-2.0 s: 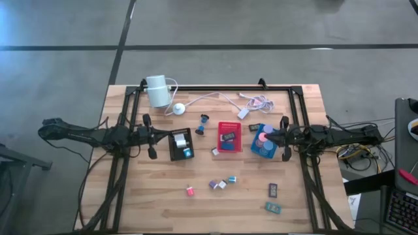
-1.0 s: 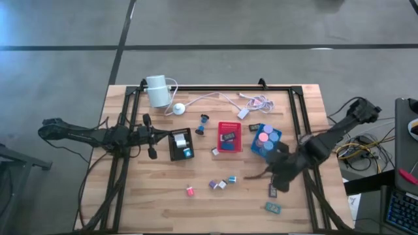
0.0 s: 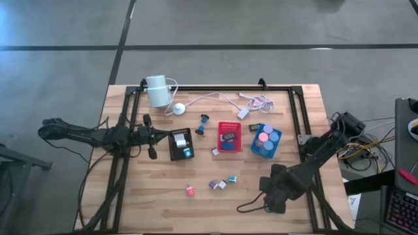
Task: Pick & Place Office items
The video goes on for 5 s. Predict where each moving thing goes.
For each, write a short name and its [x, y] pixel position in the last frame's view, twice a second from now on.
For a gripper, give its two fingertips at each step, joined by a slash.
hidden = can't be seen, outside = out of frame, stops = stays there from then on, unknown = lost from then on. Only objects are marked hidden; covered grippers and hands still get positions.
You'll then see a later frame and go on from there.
robot's right gripper: [271, 197]/[271, 184] [274, 196]/[274, 182] [274, 198]/[274, 183] [273, 198]/[273, 184] [273, 198]/[273, 183] [272, 197]/[272, 185] [259, 192]/[257, 179] [253, 164]/[250, 151] [262, 152]/[259, 139] [264, 147]/[262, 134] [261, 148]/[260, 135]

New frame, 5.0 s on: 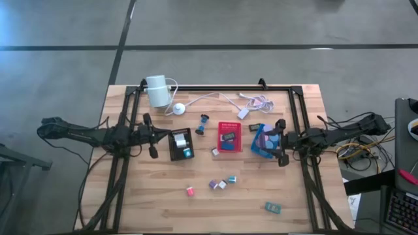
dark purple rectangular eraser: [262, 141] [261, 142] [261, 142] [259, 133] [251, 129] hidden hidden hidden hidden hidden hidden
robot's right gripper: [261, 148]/[260, 135] [261, 149]/[260, 136] [261, 149]/[260, 137] [258, 139]/[260, 127] [249, 134]/[252, 122] [235, 136]/[237, 124] [230, 143]/[230, 132] [230, 145]/[230, 134] [231, 147]/[230, 136] [231, 148]/[231, 134] [231, 145]/[231, 132]

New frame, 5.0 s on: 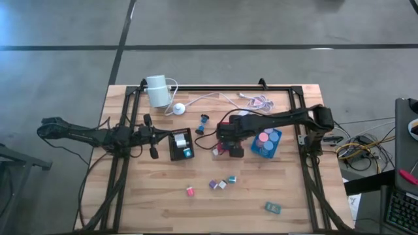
robot's left gripper: [171, 132]/[171, 132] [171, 132]/[171, 132] [171, 132]/[171, 133] [171, 132]/[171, 133] [171, 132]/[171, 132] [171, 132]/[171, 132] [171, 132]/[171, 132] [171, 132]/[171, 132] [171, 132]/[171, 133] [178, 138]/[178, 138] [193, 162]/[193, 162]
robot's right gripper: [231, 145]/[231, 132] [233, 136]/[234, 125] [249, 128]/[250, 124] [260, 129]/[260, 129] [265, 135]/[265, 135] [262, 137]/[262, 137] stops

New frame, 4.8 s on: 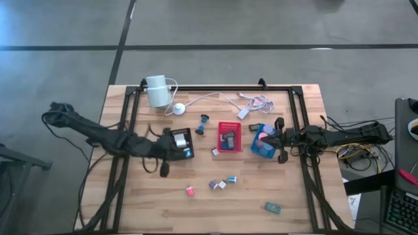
pink USB charger: [190, 191] [190, 191] [190, 191] hidden hidden hidden hidden [208, 180] [222, 169] [232, 162] [232, 162]
purple USB charger: [213, 185] [213, 185] [213, 185] [213, 185] [213, 185] [213, 185] [213, 185] [214, 185] [221, 184] stops
white USB charger: [223, 184] [223, 184] [223, 184] [223, 184] [223, 184] [223, 184] [223, 184] [224, 184] [237, 188] [245, 191] [245, 191]
white USB charger: [215, 151] [215, 151] [215, 151] [215, 151] [215, 151] [215, 151] [215, 151] [215, 151] [211, 140] [209, 133] [209, 133]
robot's left gripper: [187, 153]/[187, 153] [196, 175]/[196, 177] [192, 189]/[195, 201] [193, 188]/[196, 202] [189, 183]/[193, 197] [189, 183]/[192, 198] [189, 183]/[192, 197] [190, 187]/[191, 194] [190, 188]/[192, 195] [209, 178]/[210, 193] [224, 173]/[222, 188]

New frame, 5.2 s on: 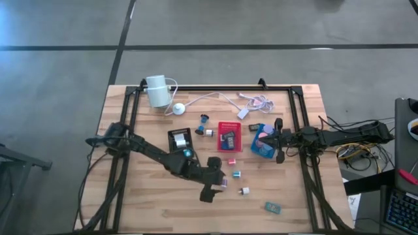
purple USB charger: [223, 183] [223, 183] [223, 183] [222, 182] [216, 179] [189, 160] [174, 144] [169, 139] stops
robot's left gripper: [225, 176]/[222, 191] [227, 176]/[224, 190] [226, 178]/[224, 188] [226, 180]/[224, 187] [224, 179]/[222, 187] [194, 157]/[192, 166] [174, 139]/[174, 147] [169, 135]/[170, 142] stops

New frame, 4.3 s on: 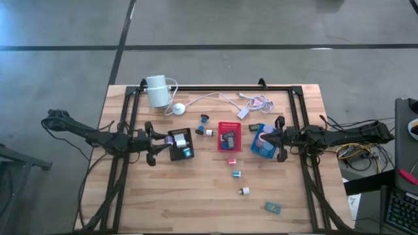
purple USB charger: [168, 140] [169, 140] [169, 139] [172, 141] [176, 144] [179, 148] hidden hidden hidden hidden [179, 151]
robot's left gripper: [170, 137]/[171, 144] [170, 137]/[171, 144] [170, 133]/[172, 140] [176, 140]/[177, 147] [179, 141]/[181, 147] [180, 145]/[182, 152] [182, 148]/[183, 154] [182, 148]/[183, 154] [182, 147]/[183, 155] [183, 143]/[184, 153] [176, 137]/[176, 139]

